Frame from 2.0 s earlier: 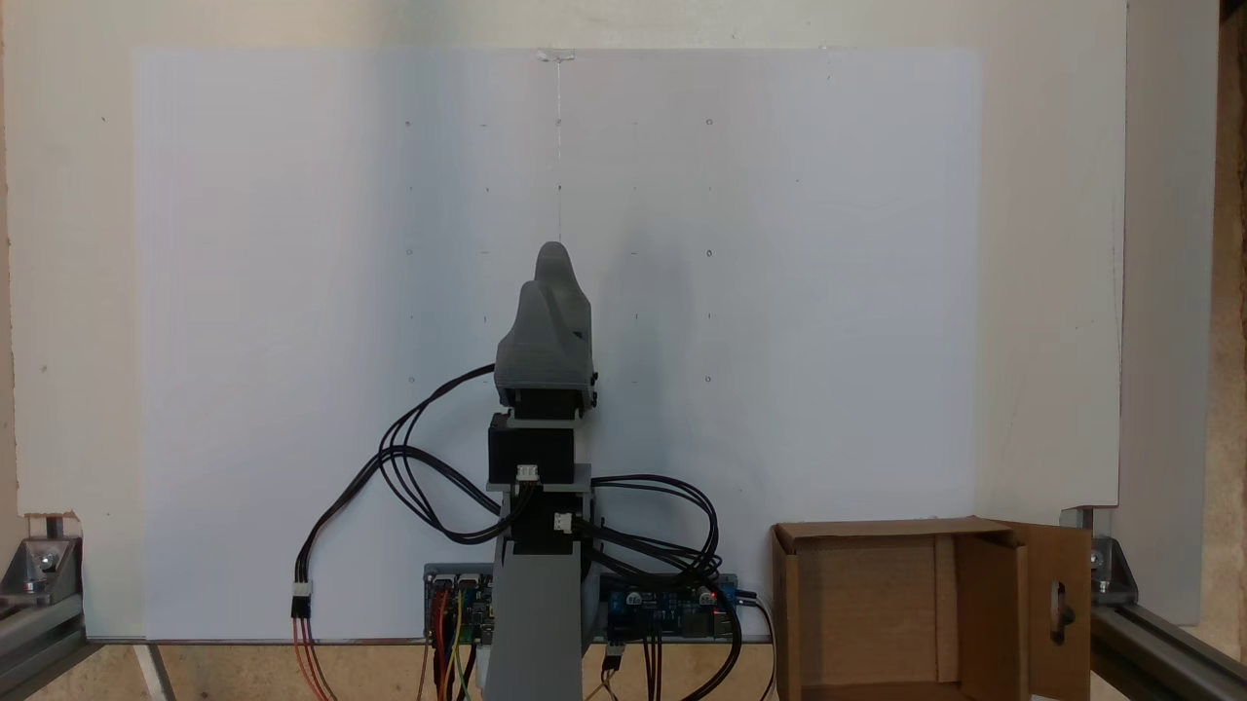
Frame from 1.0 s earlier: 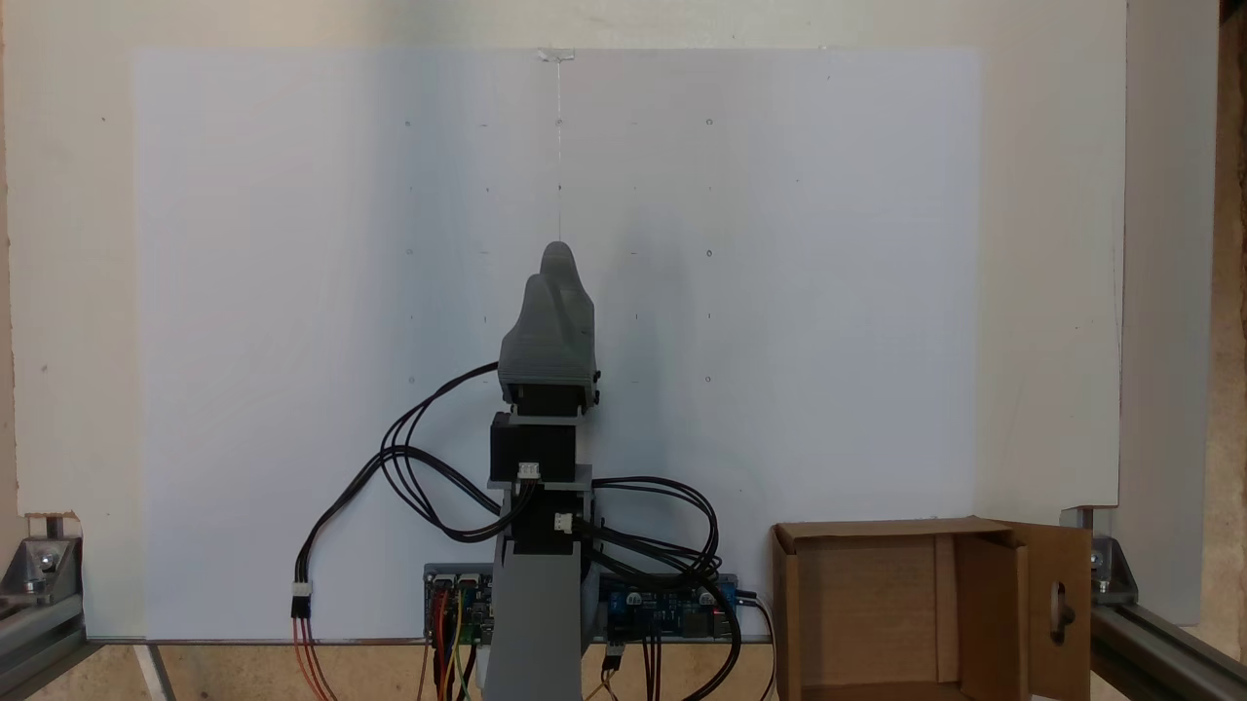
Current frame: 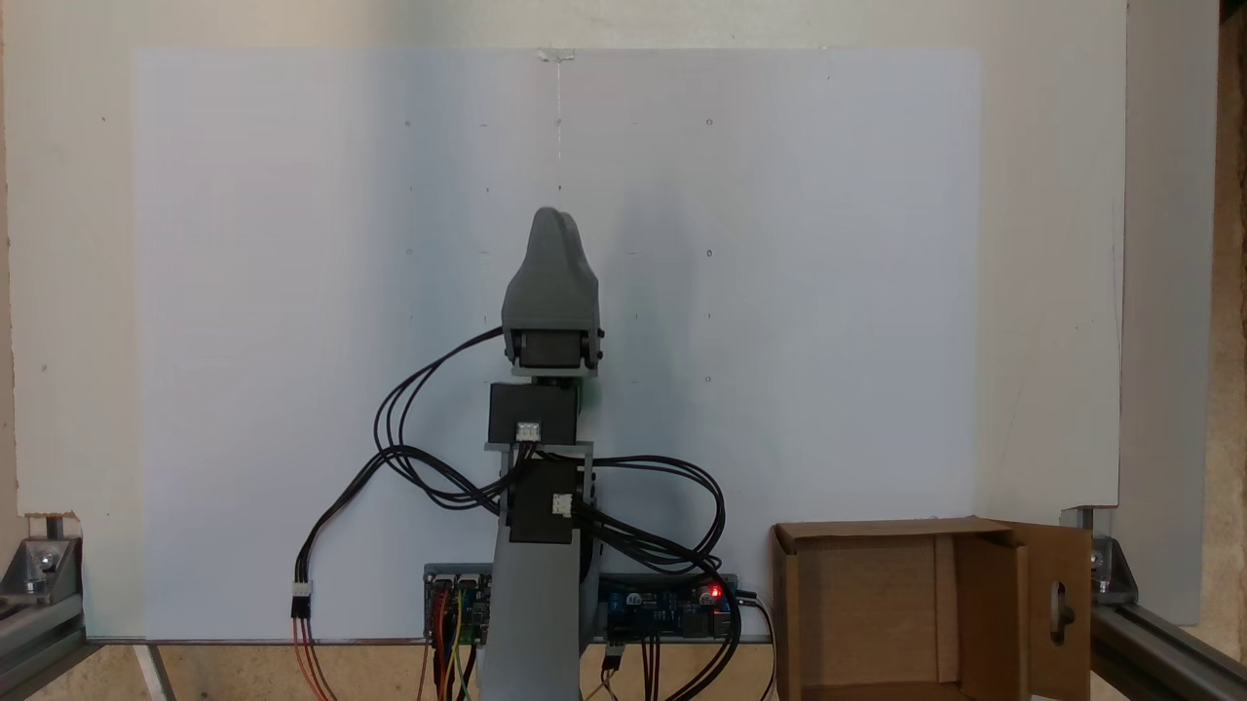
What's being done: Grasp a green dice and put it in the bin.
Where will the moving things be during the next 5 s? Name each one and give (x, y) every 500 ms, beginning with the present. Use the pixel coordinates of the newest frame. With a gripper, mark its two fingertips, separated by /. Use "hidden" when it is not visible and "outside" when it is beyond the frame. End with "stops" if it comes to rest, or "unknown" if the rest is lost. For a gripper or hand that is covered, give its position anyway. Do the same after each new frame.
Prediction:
grey robot gripper: (546, 208)/(561, 214) (563, 181)/(565, 203) (555, 287)/(555, 333) (553, 331)/(552, 392) (556, 334)/(554, 402) (559, 337)/(555, 413) (561, 331)/(557, 412) (563, 330)/(558, 416) (567, 333)/(559, 419) (567, 347)/(559, 419) (565, 360)/(559, 419)

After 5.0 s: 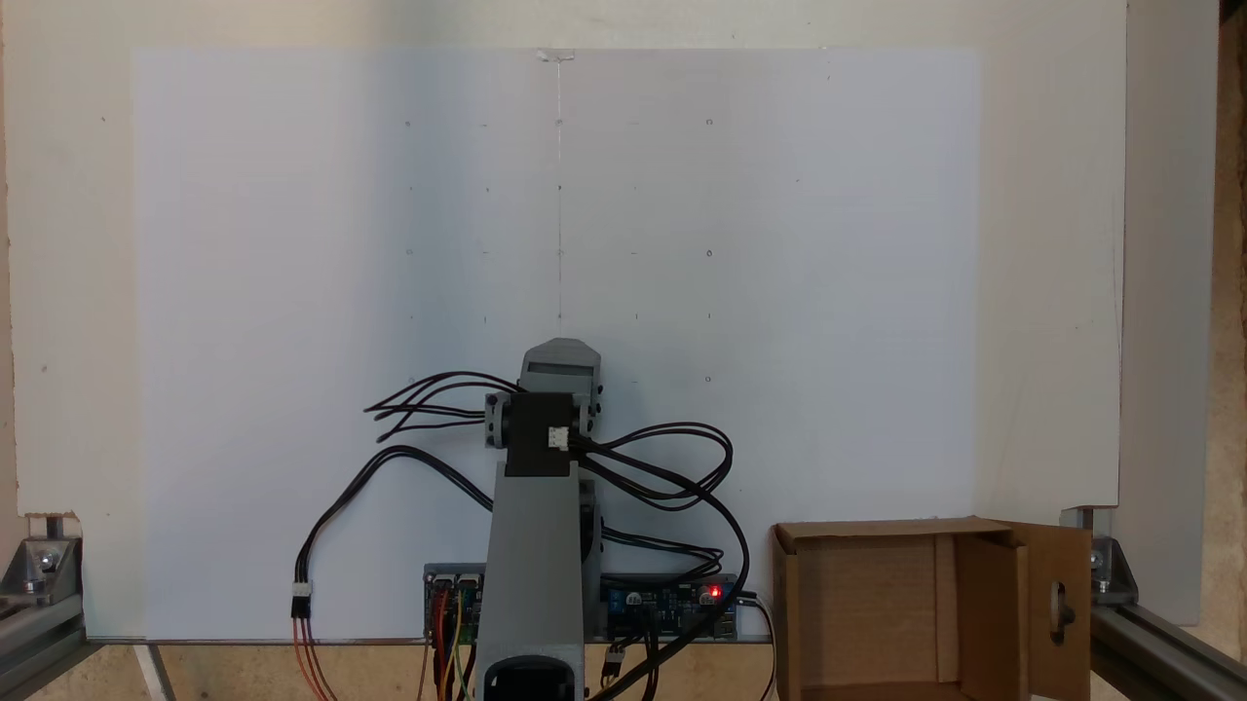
green dice: hidden hidden hidden hidden hidden (867, 618) (876, 634) (885, 650) stops
grey robot gripper: (565, 360)/(559, 419) (557, 342)/(552, 402) (574, 347)/(565, 404) (687, 445)/(662, 478) (800, 543)/(758, 552) (890, 589)/(837, 583) (886, 429)/(845, 442) (882, 269)/(852, 302) (746, 187)/(731, 223) (520, 158)/(524, 187) (547, 189)/(551, 206)

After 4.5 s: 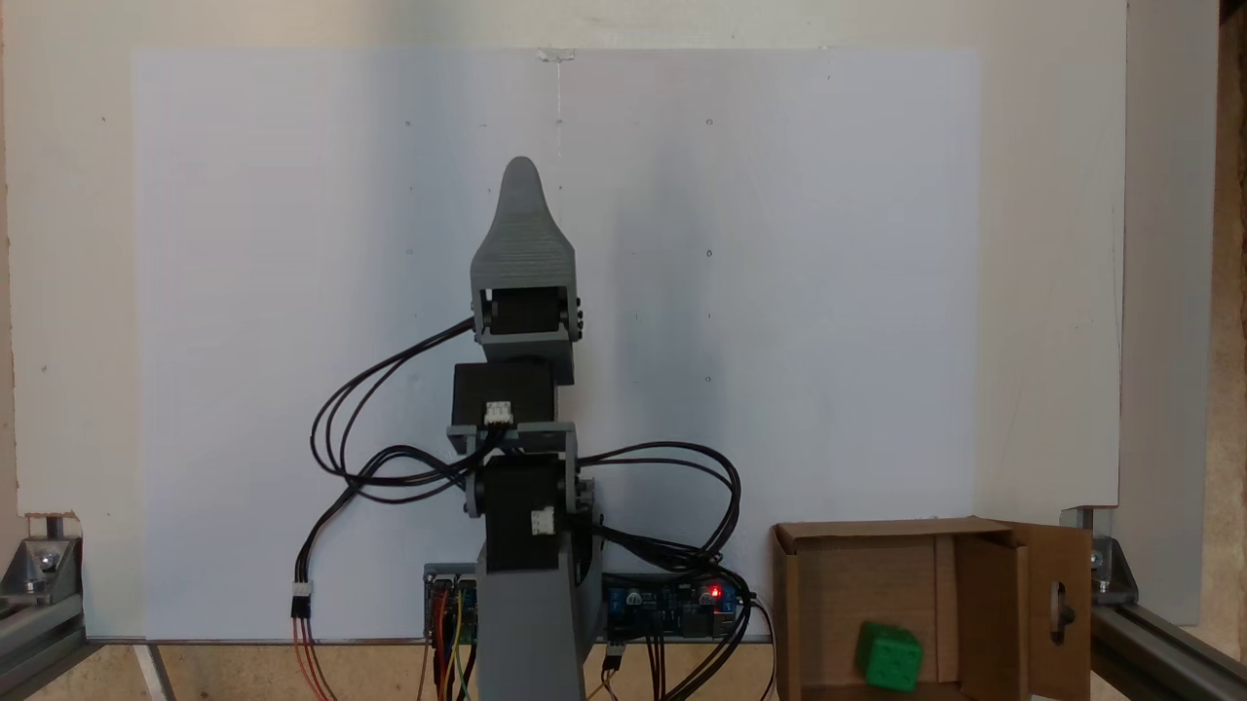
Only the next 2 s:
grey robot gripper: (520, 158)/(524, 187) (547, 189)/(551, 206) (573, 220)/(579, 226) (571, 234)/(575, 238) (569, 245)/(573, 247)

